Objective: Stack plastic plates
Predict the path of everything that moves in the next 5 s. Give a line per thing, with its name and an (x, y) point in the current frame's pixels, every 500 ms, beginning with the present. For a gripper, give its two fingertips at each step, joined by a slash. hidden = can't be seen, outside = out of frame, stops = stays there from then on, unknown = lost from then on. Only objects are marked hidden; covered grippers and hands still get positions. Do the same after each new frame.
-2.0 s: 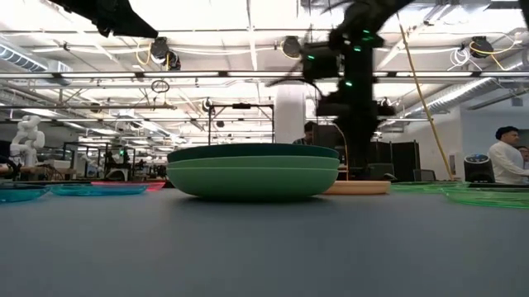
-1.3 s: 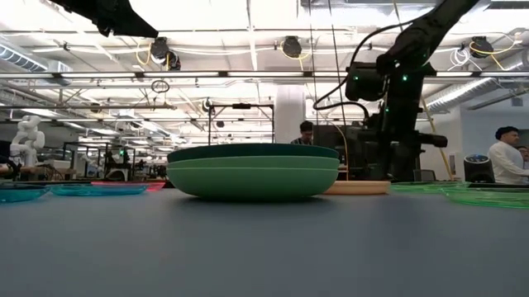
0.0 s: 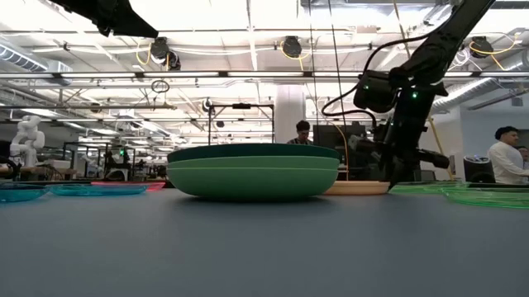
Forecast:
peach plastic plate: (350, 187) (334, 175) (307, 142) (278, 140) hidden hidden hidden hidden hidden hidden hidden
robot's left gripper: (156, 34)/(157, 33) (156, 34)/(157, 33) (157, 33)/(157, 32) (158, 29)/(158, 28) (158, 29)/(159, 28) (159, 30)/(160, 29) (163, 83)/(164, 82) (115, 151)/(117, 150) (107, 170)/(109, 171) (108, 170)/(117, 172) (101, 185)/(108, 192)
robot's right gripper: (384, 188)/(385, 188) (362, 174)/(363, 174) (335, 134)/(335, 134) (300, 126)/(300, 126) (298, 143)/(302, 144) (305, 141)/(312, 142) (306, 107)/(308, 107) (321, 83)/(322, 84) (324, 60)/(324, 63) (321, 56)/(321, 58) (322, 56)/(322, 59)

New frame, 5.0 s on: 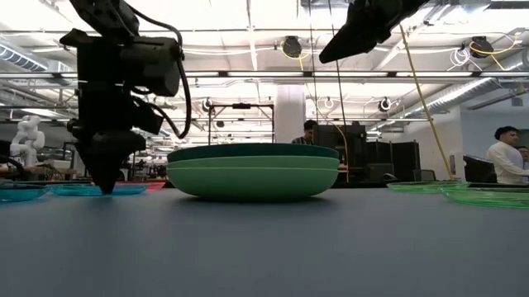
translucent blue plate: (98, 190) (95, 190) (133, 157) (181, 116) (215, 131) (236, 140) hidden hidden hidden hidden hidden
robot's left gripper: (101, 185)/(108, 192) (102, 191)/(104, 194) (111, 174)/(111, 174) (183, 103)/(183, 103) (228, 95)/(228, 95) (235, 114)/(236, 115) (225, 99)/(223, 101) (197, 41)/(194, 41) (165, 28)/(163, 26) (165, 32)/(163, 30) (165, 32)/(163, 31)
robot's right gripper: (322, 56)/(322, 59) (322, 56)/(322, 58) (322, 56)/(322, 58) (322, 56)/(322, 58) (322, 56)/(322, 59) (321, 55)/(321, 58) (321, 56)/(323, 61) (348, 102)/(352, 110) (467, 128)/(479, 134) (453, 158)/(466, 160) (468, 153)/(479, 151)

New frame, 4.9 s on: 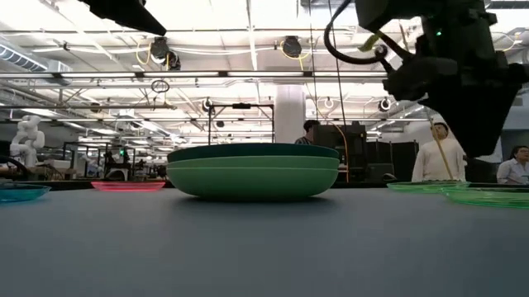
translucent green plate: (498, 196) (498, 196) (497, 196) (496, 196) (485, 185) (456, 160) (425, 137) (341, 127) (277, 114) (264, 112) (262, 112)
robot's right gripper: (474, 152)/(485, 150) (488, 173)/(498, 170) (479, 189)/(487, 184) (482, 195)/(485, 192) (484, 192)/(484, 192) (441, 143)/(441, 143) (416, 122)/(416, 122) (351, 109)/(351, 109) (282, 99)/(282, 99) (275, 101)/(275, 101) (275, 101)/(275, 101)

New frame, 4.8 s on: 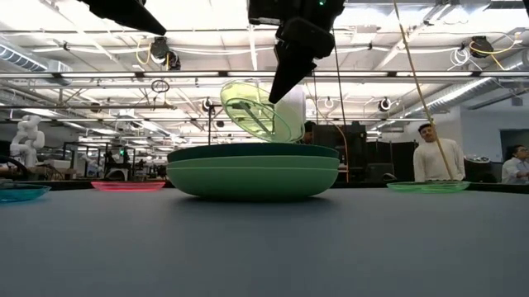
robot's right gripper: (275, 101)/(275, 101) (275, 101)/(275, 101) (275, 102)/(275, 101) (281, 104)/(282, 103) (282, 99)/(282, 98) (304, 94)/(305, 93) (384, 154)/(391, 153) (393, 163)/(402, 162) (399, 187)/(407, 184) stops

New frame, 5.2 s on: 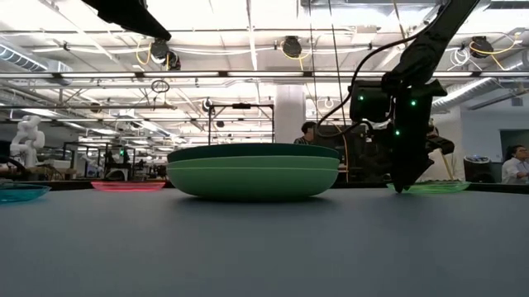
translucent green plate: (428, 187) (414, 179) (334, 140) (281, 131) hidden hidden hidden hidden hidden hidden hidden
robot's left gripper: (170, 37)/(169, 36) (170, 37)/(169, 36) (170, 37)/(169, 36) (170, 37)/(169, 36) (170, 37)/(169, 36) (170, 38)/(170, 36) (161, 86)/(162, 86) (145, 135)/(147, 135) (145, 163)/(148, 163) stops
robot's right gripper: (397, 187)/(403, 185) (391, 179)/(392, 179) (321, 124)/(321, 124) (276, 103)/(276, 103) (263, 143)/(264, 142) (264, 126)/(267, 125) (289, 79)/(290, 80) (295, 79)/(296, 80) (295, 80)/(297, 81) stops

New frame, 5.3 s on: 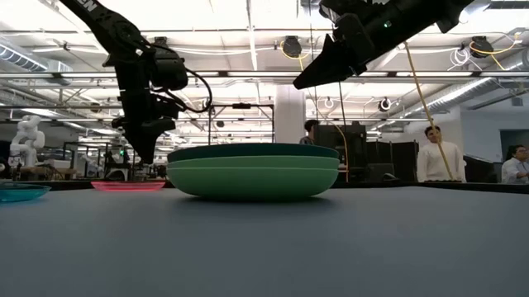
translucent pink plate: (128, 186) (128, 186) (128, 186) (128, 186) (128, 186) (129, 186) (145, 168) (173, 136) (211, 104) (226, 97) (235, 107)
robot's left gripper: (148, 162)/(150, 162) (149, 160)/(150, 161) (146, 159)/(150, 160) (145, 167)/(152, 170) (146, 185)/(153, 189) (150, 186)/(152, 187) (154, 174)/(154, 174) (178, 130)/(178, 130) (200, 87)/(200, 87) (209, 78)/(209, 78) (225, 92)/(225, 93)

